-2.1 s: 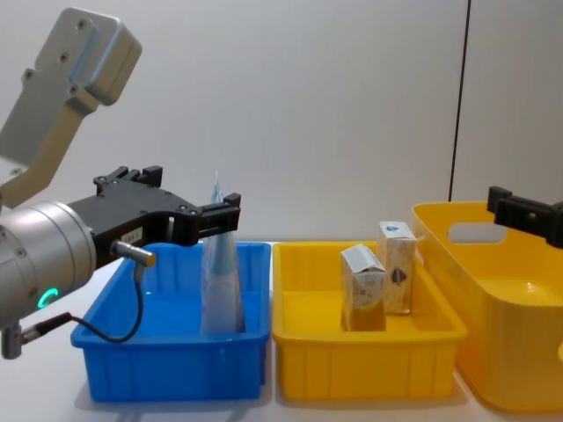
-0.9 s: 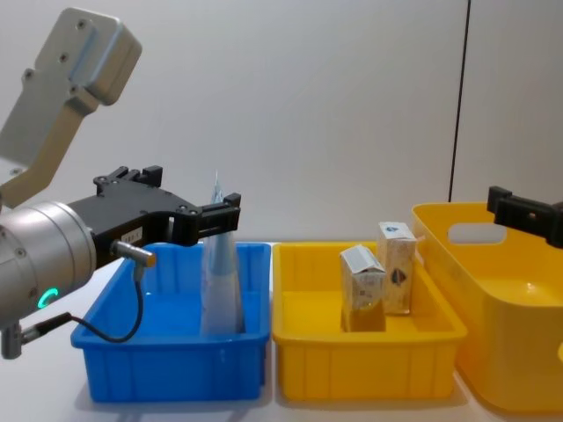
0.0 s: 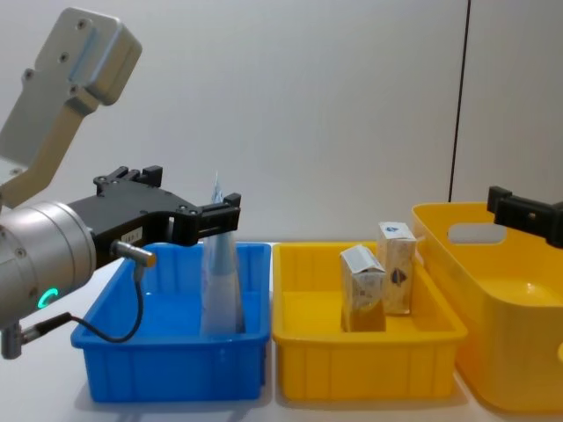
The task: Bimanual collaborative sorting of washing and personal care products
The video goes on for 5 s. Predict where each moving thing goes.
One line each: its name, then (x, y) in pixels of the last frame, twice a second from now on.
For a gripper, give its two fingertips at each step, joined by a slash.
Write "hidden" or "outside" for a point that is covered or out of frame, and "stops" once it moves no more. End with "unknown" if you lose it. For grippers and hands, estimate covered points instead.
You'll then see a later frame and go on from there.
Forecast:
white and yellow carton: (363, 295) (363, 295) (363, 295) (363, 295) (363, 295) (363, 295) (363, 295) (363, 295) (356, 295) (351, 286) (347, 274)
right gripper: (494, 202)/(561, 183) (485, 197)/(561, 180) (449, 204)/(514, 187) (414, 211)/(466, 194) (382, 224)/(425, 206) (352, 247)/(398, 226) (327, 268)/(374, 245) (318, 282)/(363, 256) (319, 285)/(351, 265) (321, 274)/(346, 257) (323, 260)/(343, 245)

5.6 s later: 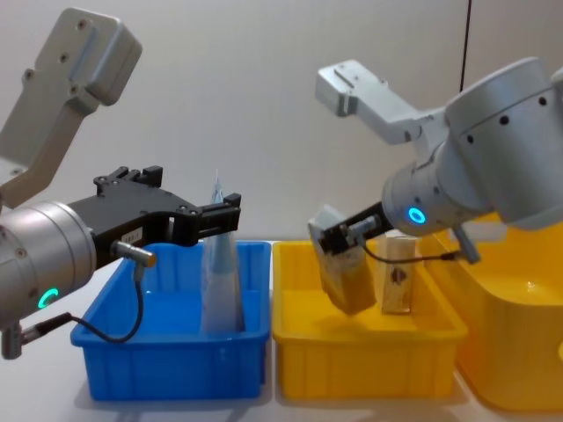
white and yellow carton: (342, 260) (345, 181) (420, 115) (517, 120) (537, 178) (537, 230) hidden hidden hidden hidden hidden
left gripper: (156, 176)/(235, 211) (156, 176)/(235, 211) (156, 176)/(235, 211) (156, 176)/(235, 211) (156, 176)/(235, 211) (156, 176)/(235, 211) (162, 184)/(241, 216) (176, 205)/(257, 229) (191, 221)/(271, 245) (206, 236)/(284, 261) (234, 248)/(277, 264)
right gripper: (325, 244)/(340, 231) (332, 170)/(347, 161) (408, 105)/(423, 99) (504, 104)/(519, 99) (522, 130)/(545, 122) (516, 143)/(557, 128) (508, 149)/(561, 129) stops

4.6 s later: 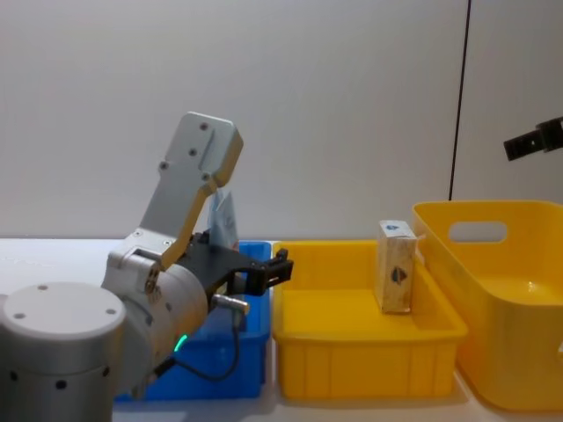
light blue and white tube: (223, 280) (234, 280) (238, 280) (238, 280) (247, 251) (273, 163) (324, 72) (388, 23) (400, 27) (401, 34) (402, 40)
left gripper: (209, 239)/(287, 265) (241, 250)/(274, 263) (255, 255)/(268, 261) (257, 256)/(267, 261) (260, 227)/(271, 232) (277, 135)/(291, 141) (322, 28)/(336, 31) (375, 1)/(390, 2) (385, 0)/(400, 0) (390, 0)/(405, 2) (395, 2)/(410, 5)
right gripper: (508, 149)/(561, 129) (508, 149)/(561, 129) (508, 149)/(561, 129) (508, 149)/(561, 129) (508, 149)/(561, 129) (508, 149)/(561, 129) (481, 140)/(537, 120) (436, 124)/(495, 99) (431, 113)/(481, 76) (468, 107)/(509, 60) (492, 95)/(532, 42)

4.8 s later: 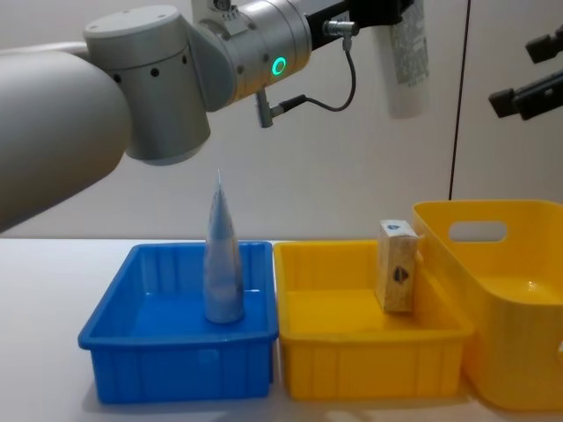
light blue and white tube: (402, 37) (402, 45) (402, 50) (403, 55) (404, 60) (403, 63) (400, 63) (399, 64) (404, 63) (427, 50) (450, 38)
left gripper: (394, 0)/(409, 3) (397, 6)/(412, 10) (398, 10)/(413, 13) (401, 13)/(416, 16) (403, 16)/(417, 19) (403, 17)/(418, 21) (402, 18)/(417, 22) (402, 18)/(418, 22) (399, 17)/(421, 21) (384, 13)/(432, 20) (369, 9)/(443, 18)
right gripper: (494, 104)/(531, 51) (488, 81)/(532, 28) (444, 92)/(494, 47) (411, 100)/(461, 59) (389, 106)/(438, 66) (377, 109)/(422, 73) (375, 106)/(404, 84) (376, 104)/(396, 90) (382, 101)/(401, 88) (409, 86)/(428, 73) (436, 70)/(456, 59)

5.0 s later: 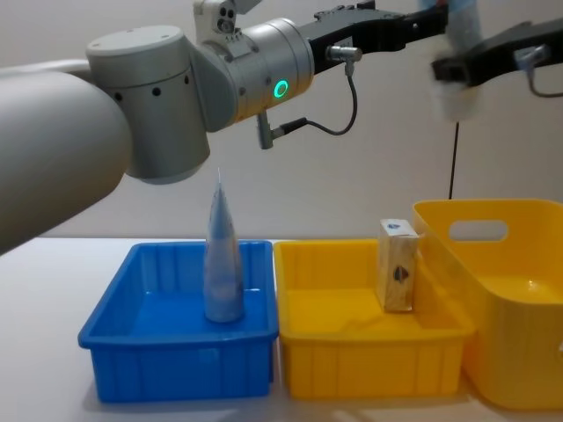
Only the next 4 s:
light blue and white tube: (450, 38) (528, 34) (555, 68) (541, 108) (524, 140) (509, 183) (495, 244) (503, 286) (503, 286)
right gripper: (436, 70)/(456, 59) (511, 67)/(530, 57) (541, 100)/(560, 88) (532, 141)/(550, 126) (518, 170)/(535, 153) (508, 179)/(529, 164) (503, 157)/(537, 149) (497, 153)/(548, 141) (496, 150)/(551, 138)

